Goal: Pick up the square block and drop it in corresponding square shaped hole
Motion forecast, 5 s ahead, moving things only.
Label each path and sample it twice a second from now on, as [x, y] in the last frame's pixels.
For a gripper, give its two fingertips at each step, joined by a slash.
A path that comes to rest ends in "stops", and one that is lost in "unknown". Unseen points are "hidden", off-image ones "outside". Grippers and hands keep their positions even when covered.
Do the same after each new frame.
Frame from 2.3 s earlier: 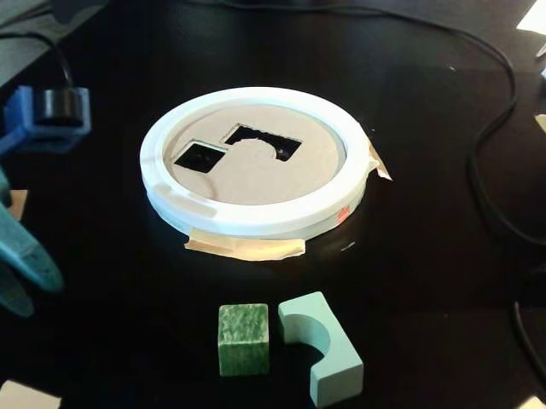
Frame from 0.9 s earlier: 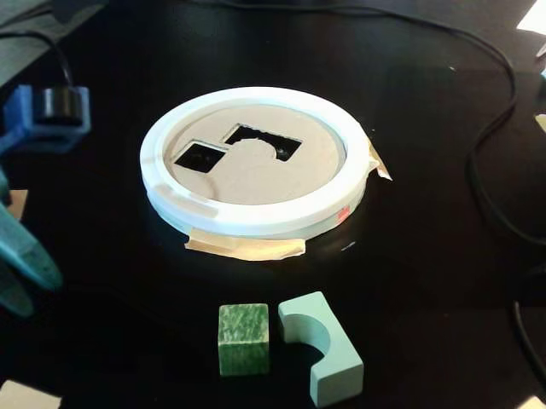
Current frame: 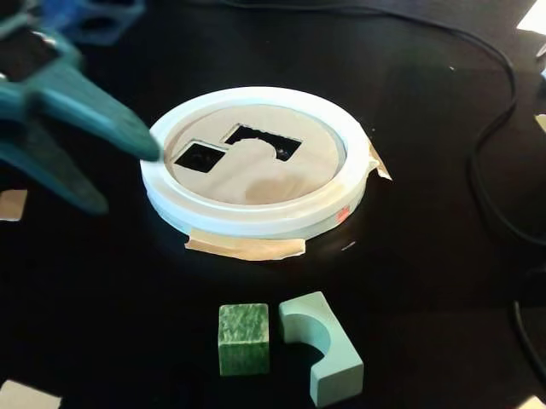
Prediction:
green marbled cube: [244, 339] [244, 339] [244, 339] [244, 339] [226, 338] [205, 332] [188, 318] [148, 238] [139, 119] [179, 122] [191, 132]
gripper: [120, 207]/[172, 166] [185, 301]/[271, 295] [199, 324]/[288, 328] [194, 338]/[283, 350] [182, 346]/[265, 362] [183, 348]/[232, 357] [183, 348]/[217, 354] [143, 268]/[179, 274] [130, 130]/[160, 134] [179, 136]/[206, 141] [183, 152]/[209, 157]

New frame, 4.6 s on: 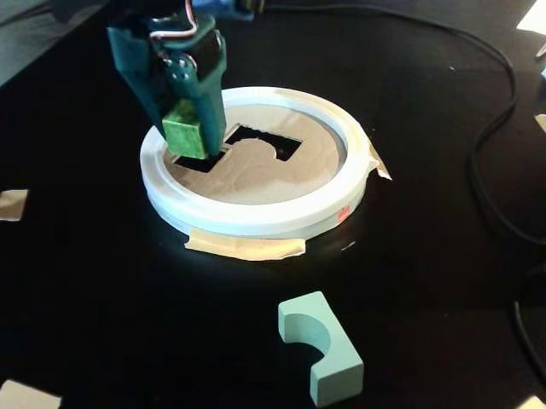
green marbled cube: [189, 129] [192, 133] [195, 136] [197, 148] [198, 153] [199, 153] [202, 151] [202, 154] [199, 156] stops
gripper: [178, 147]/[205, 152] [186, 151]/[212, 155] [186, 154]/[212, 158] [186, 152]/[255, 162] [150, 130]/[229, 146] [193, 139]/[274, 150] [196, 165]/[274, 178] [186, 167]/[264, 182] [166, 136]/[252, 151] [86, 158]/[176, 166] [38, 233]/[82, 206]

